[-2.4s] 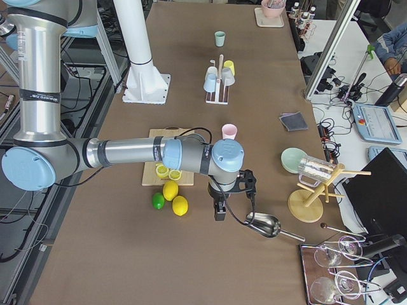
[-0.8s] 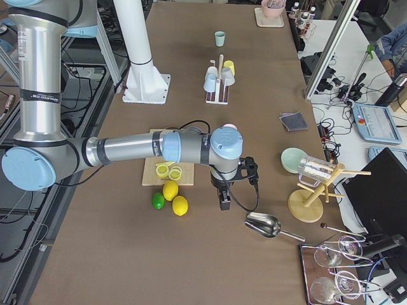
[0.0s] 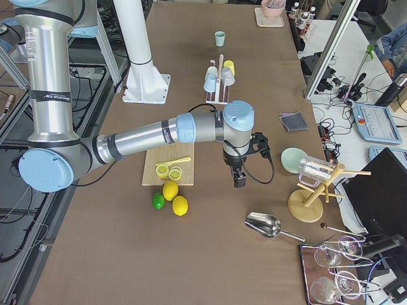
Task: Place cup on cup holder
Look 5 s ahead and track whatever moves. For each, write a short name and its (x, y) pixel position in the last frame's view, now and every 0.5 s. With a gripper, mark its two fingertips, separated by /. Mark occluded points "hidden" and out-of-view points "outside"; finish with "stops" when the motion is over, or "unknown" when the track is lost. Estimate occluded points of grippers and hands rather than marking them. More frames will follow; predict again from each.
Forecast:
robot's left gripper: outside outside outside outside outside outside outside outside/(239, 0) (240, 1)/(241, 8) (238, 15)/(236, 22) (238, 25)/(235, 32)
robot's right gripper: (229, 165)/(237, 186) (235, 144)/(246, 161) (233, 129)/(245, 141) (226, 124)/(239, 134) (227, 122)/(242, 129) (230, 118)/(245, 124) (229, 117)/(244, 123) (227, 121)/(243, 127) (226, 122)/(241, 128) (225, 125)/(241, 130) (224, 127)/(239, 132)

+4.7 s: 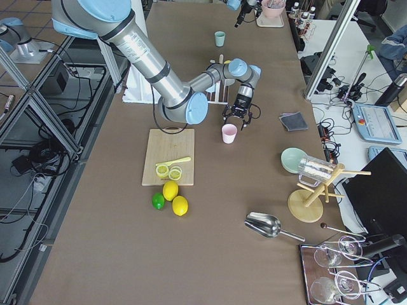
robot's left gripper: (238, 20)/(235, 27) (236, 28)/(233, 35) (232, 32)/(230, 39) (230, 34)/(229, 41) (228, 36)/(227, 43) (226, 36)/(226, 43) (225, 37)/(225, 44) (223, 37)/(223, 44) stops
robot's right gripper: (225, 126)/(240, 131) (223, 128)/(239, 133) (222, 130)/(237, 136) (221, 133)/(236, 138) (220, 135)/(236, 140) (221, 136)/(236, 141) (221, 136)/(236, 141) (220, 138)/(236, 143) stops

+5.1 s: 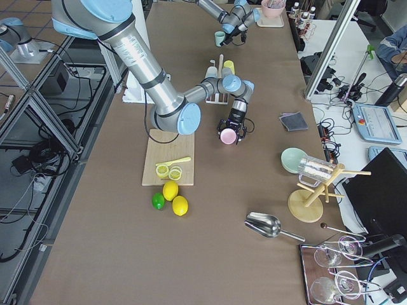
pink cup: (228, 136) (229, 136) (229, 135) (232, 134) (235, 133) (239, 131) (243, 130) (246, 127) (248, 123) (250, 118) (251, 106)
mint green cup: (220, 39) (220, 39) (219, 39) (223, 32) (228, 24) (234, 20) (245, 27) (251, 32) (248, 33) (244, 34) (234, 37)
robot's left gripper: (220, 38)/(220, 45) (220, 38)/(220, 45) (219, 40)/(219, 45) (216, 36)/(216, 40) (223, 26)/(221, 29) (236, 18)/(232, 23) (249, 23)/(244, 28) (261, 35)/(255, 40) (263, 31)/(256, 35) (253, 35)/(244, 38) (241, 40)/(232, 42)
robot's right gripper: (220, 140)/(235, 145) (220, 141)/(235, 145) (221, 141)/(233, 145) (222, 141)/(233, 145) (227, 140)/(238, 143) (231, 137)/(244, 141) (237, 133)/(250, 138) (240, 125)/(253, 129) (237, 120)/(250, 124) (241, 116)/(254, 117) (245, 103)/(259, 104)

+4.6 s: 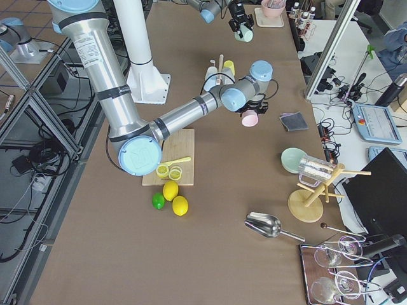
pink cup: (250, 118) (251, 104) (252, 91) (247, 75) (239, 64) (239, 61) (237, 64) (233, 68) (231, 70) stops
mint green cup: (244, 34) (233, 38) (223, 42) (215, 46) (213, 50) (213, 53) (213, 54) stops
robot's left gripper: (252, 36)/(243, 39) (239, 41)/(230, 43) (228, 41)/(220, 44) (223, 44)/(214, 47) (220, 49)/(212, 52) (221, 51)/(213, 55) (221, 52)/(213, 56) stops
robot's right gripper: (242, 115)/(255, 116) (245, 101)/(259, 101) (247, 88)/(261, 90) (239, 70)/(251, 74) (235, 51)/(246, 56) (237, 52)/(247, 57) (235, 57)/(246, 61) (230, 61)/(241, 64) (230, 63)/(240, 67) stops

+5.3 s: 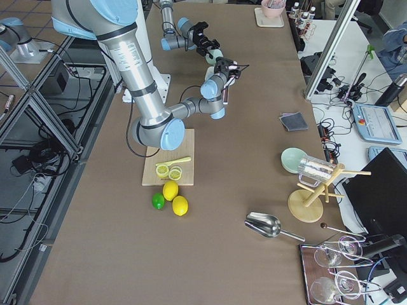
pink cup: (230, 72) (230, 72) (230, 72) (230, 76) (229, 82) (228, 84) (228, 84) (228, 84) (228, 84) hidden hidden
mint green cup: (214, 57) (211, 64) (211, 65) (211, 65) (211, 65) (211, 65) (211, 65) hidden hidden hidden hidden
robot's left gripper: (221, 54)/(213, 59) (222, 53)/(211, 59) (222, 52)/(211, 58) (227, 44)/(215, 51) (242, 37)/(230, 45) (249, 39)/(238, 45) (250, 37)/(241, 44) (247, 25)/(241, 34) (239, 12)/(236, 20) outside/(230, 4) outside
robot's right gripper: (228, 65)/(239, 68) (228, 65)/(239, 68) (228, 65)/(239, 68) (227, 66)/(239, 70) (226, 66)/(240, 71) (226, 66)/(240, 70) (228, 63)/(242, 67) (228, 57)/(242, 61) (227, 58)/(240, 65) (226, 68)/(238, 77) (229, 89)/(242, 100)

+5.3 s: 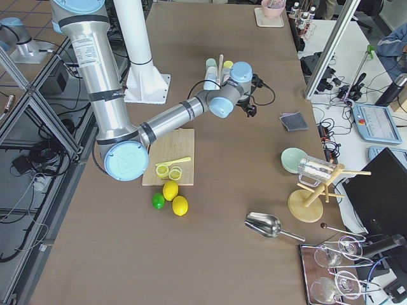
robot's right gripper: (234, 105)/(249, 115) (244, 137)/(256, 152) (237, 183)/(243, 202) (219, 210)/(217, 234) (217, 215)/(212, 239) (220, 213)/(216, 237) (220, 213)/(217, 237) stops

